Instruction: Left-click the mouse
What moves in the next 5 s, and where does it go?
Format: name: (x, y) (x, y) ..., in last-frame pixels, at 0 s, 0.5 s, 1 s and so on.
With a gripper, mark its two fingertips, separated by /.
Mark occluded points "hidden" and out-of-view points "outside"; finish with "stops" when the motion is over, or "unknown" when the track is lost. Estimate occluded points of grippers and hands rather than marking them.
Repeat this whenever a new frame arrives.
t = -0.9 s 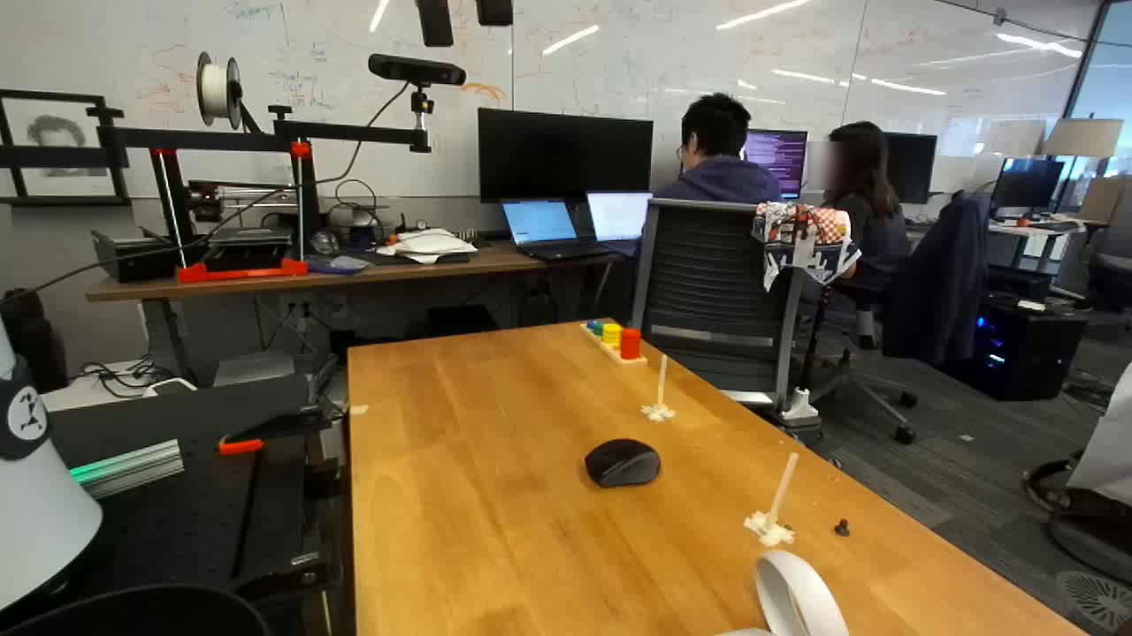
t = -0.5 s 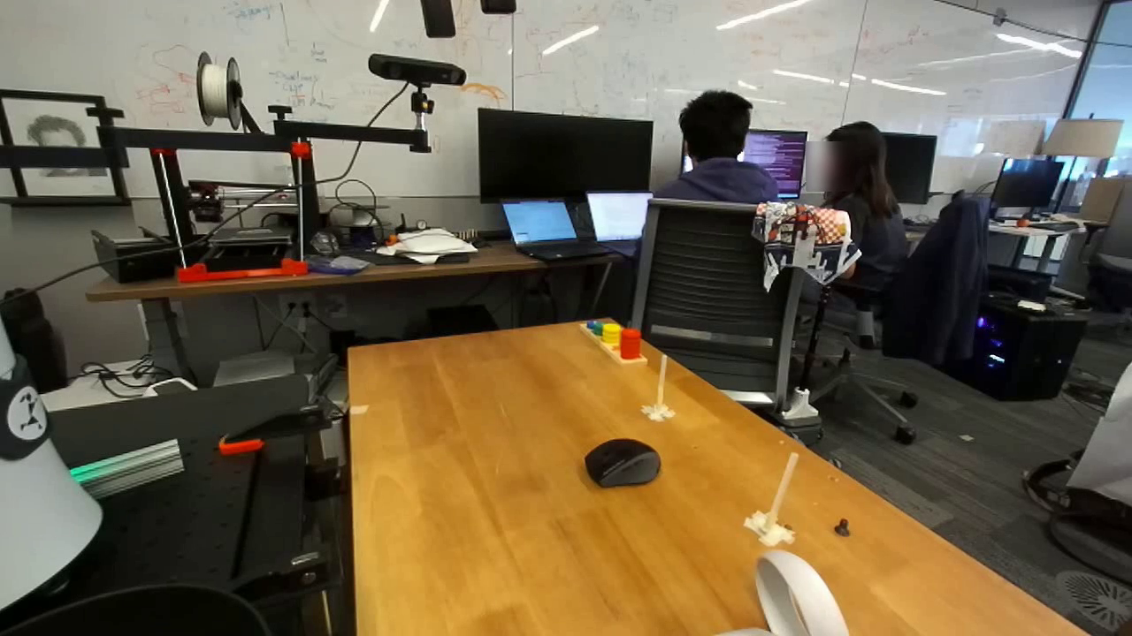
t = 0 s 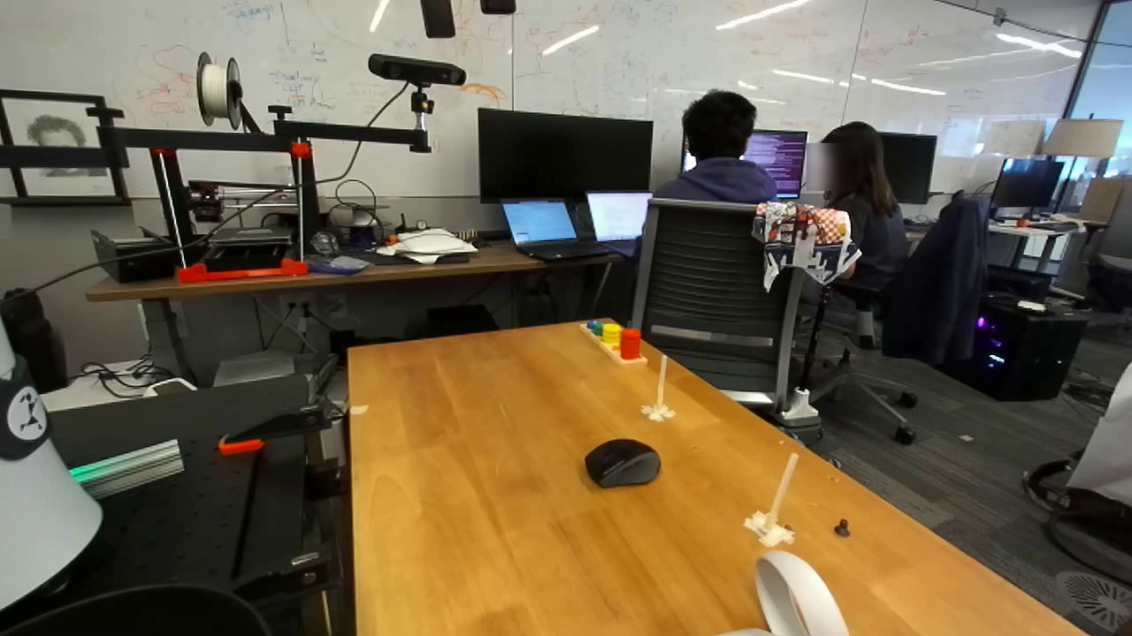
gripper: (499, 12)/(444, 38) (548, 0)/(487, 33) (638, 53)/(574, 79) (657, 198)/(615, 203) (630, 297)/(622, 297) (630, 354)/(621, 354) (612, 377)/(604, 377) (600, 396)/(593, 396) (606, 417)/(599, 417) (622, 444)/(615, 445) (627, 455)/(620, 456)

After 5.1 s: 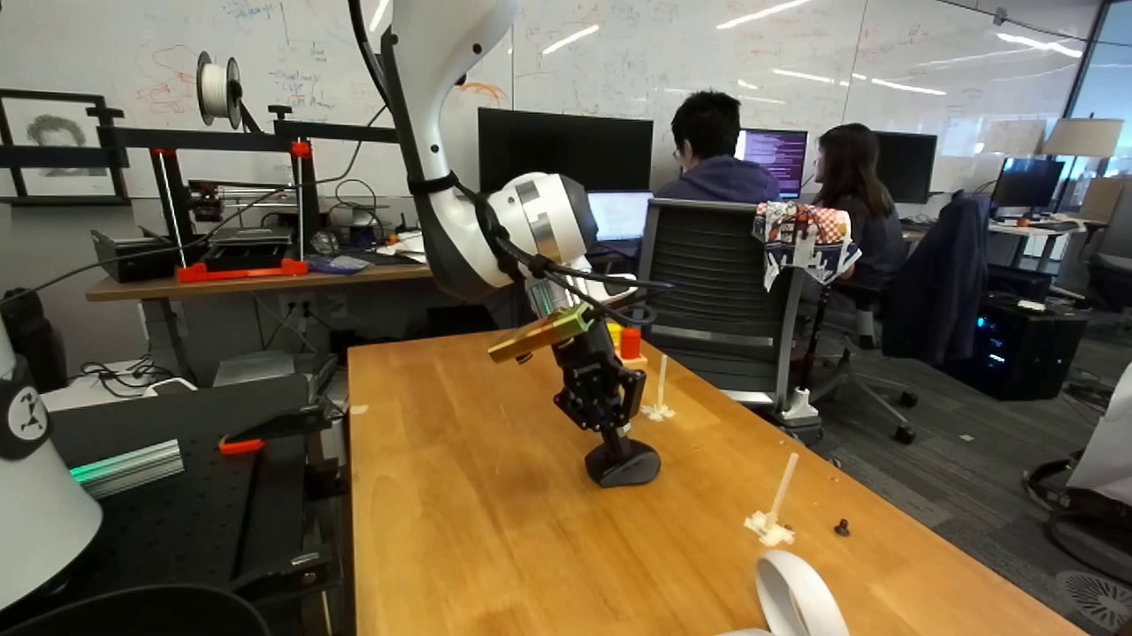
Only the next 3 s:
gripper: (627, 456)/(620, 457) (629, 456)/(621, 458) (614, 426)/(606, 428) (605, 346)/(599, 346) (598, 270)/(592, 269) (580, 180)/(573, 179) (630, 150)/(624, 149)

